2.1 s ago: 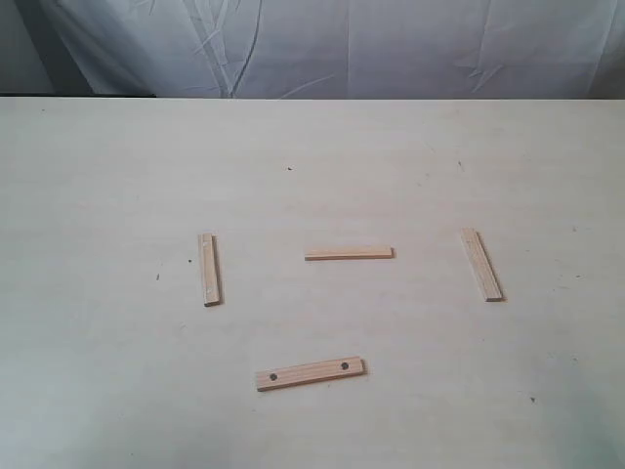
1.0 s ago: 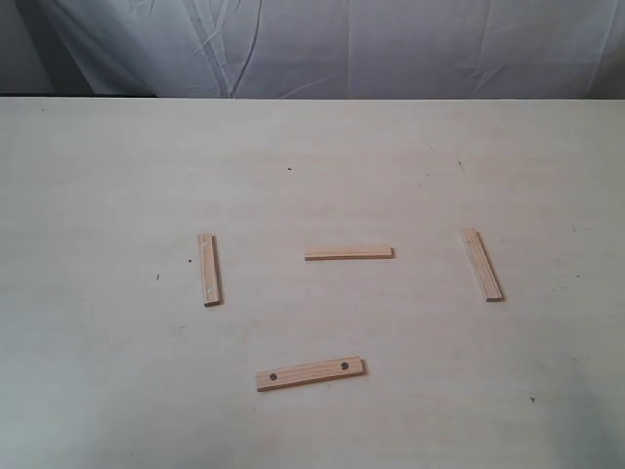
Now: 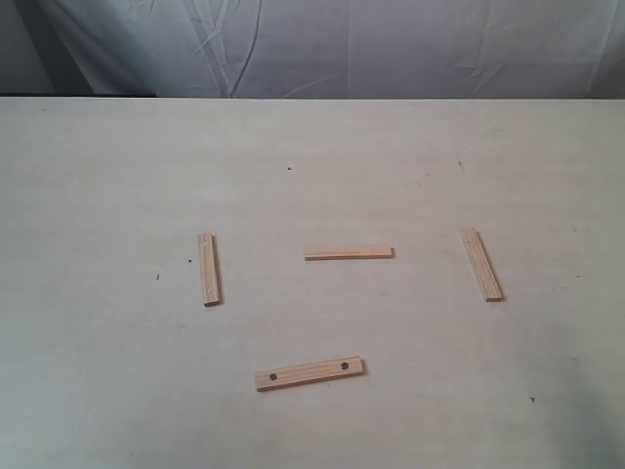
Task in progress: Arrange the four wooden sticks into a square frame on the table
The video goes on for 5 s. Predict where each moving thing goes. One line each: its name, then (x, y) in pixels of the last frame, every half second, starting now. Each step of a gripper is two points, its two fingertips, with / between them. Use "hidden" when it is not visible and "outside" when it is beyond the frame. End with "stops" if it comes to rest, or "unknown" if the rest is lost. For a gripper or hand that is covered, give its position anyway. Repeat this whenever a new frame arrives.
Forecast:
plain wooden stick: (349, 253) (349, 253) (349, 253) (349, 253) (349, 253) (348, 251) (392, 229) (448, 202) (442, 223) (443, 228) (444, 234)
robot's left gripper: outside (69, 131)/(70, 131) (290, 170)/(290, 171) (355, 228)/(355, 229) (350, 227)/(355, 251) (347, 240)/(350, 262) (355, 234)/(357, 245) (446, 191)/(448, 204) (442, 218)/(444, 230) (442, 228)/(443, 228) (414, 220)/(414, 221)

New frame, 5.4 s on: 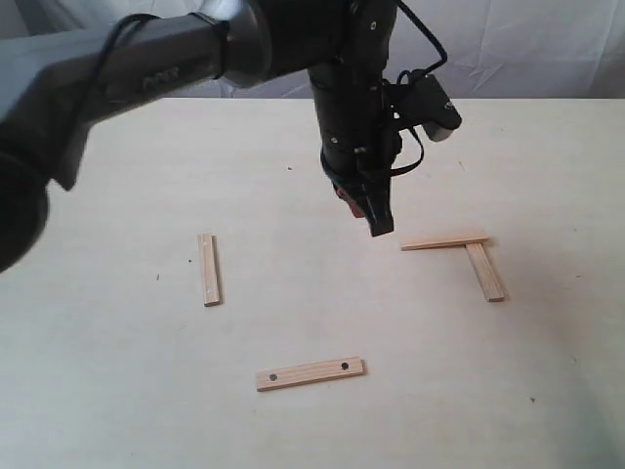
wooden stick with two dots: (310, 373) (310, 373) (310, 373) (309, 373) (309, 372) (359, 342) (422, 303) (466, 278) (464, 274) (462, 285) (462, 288)
robot's left gripper: (362, 212)/(362, 212) (292, 304)/(292, 305) (322, 358)/(323, 358) (309, 353)/(315, 393) (307, 360)/(311, 393) (366, 287)/(370, 307) (453, 240)/(459, 258) (464, 275)/(467, 294) (460, 267)/(464, 286) (462, 271)/(468, 293) (352, 193)/(353, 193)

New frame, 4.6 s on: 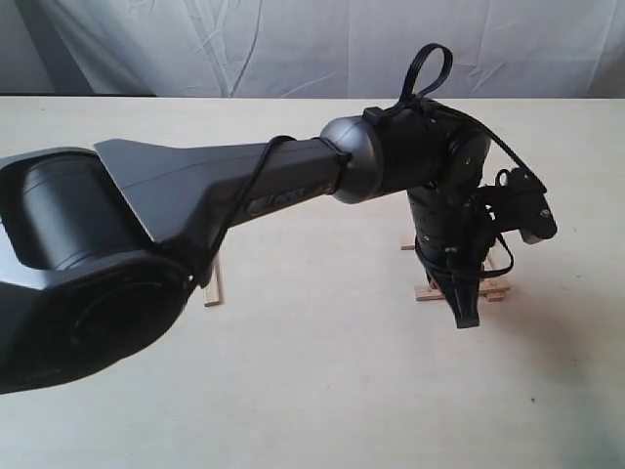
robot's left gripper: (457, 276)/(462, 298) (321, 184)/(321, 185) (143, 179)/(143, 179) (55, 214)/(56, 214) outside stops
robot's right gripper: outside outside outside outside outside outside (622, 154)/(622, 154) (345, 177)/(345, 177) (214, 228)/(214, 228) (194, 261)/(224, 254) (195, 269)/(225, 261)

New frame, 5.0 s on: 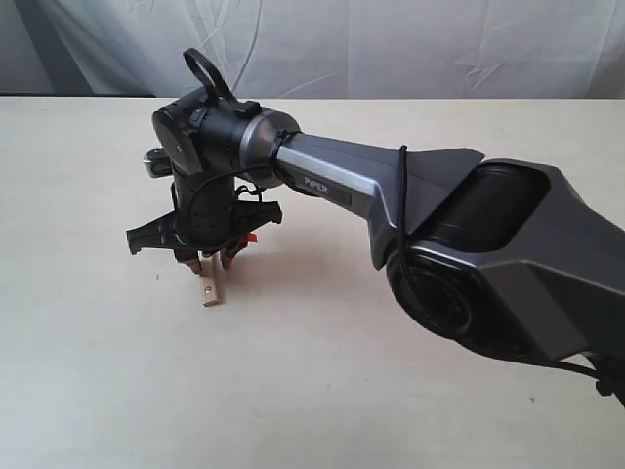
wooden stick with two dots: (207, 270) (217, 262) (189, 283) (191, 291) (192, 291) (192, 291) (194, 291) (216, 275) (298, 221) (377, 242) (424, 258)
robot's right gripper: (195, 269)/(225, 261) (210, 260)/(217, 258) (179, 287)/(187, 286) (174, 292)/(197, 288) (185, 287)/(214, 280) (172, 286)/(209, 273) (175, 291)/(203, 280) (191, 283)/(209, 275) (319, 234)/(337, 230) (418, 261)/(437, 260) (410, 254)/(437, 252)

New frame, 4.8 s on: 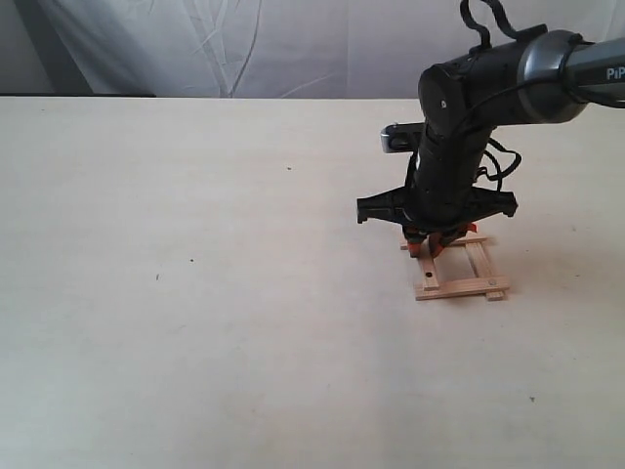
robot's right gripper: (413, 254)/(432, 253) (416, 244)/(435, 242) (529, 236)/(529, 236) outside outside outside outside outside outside stops

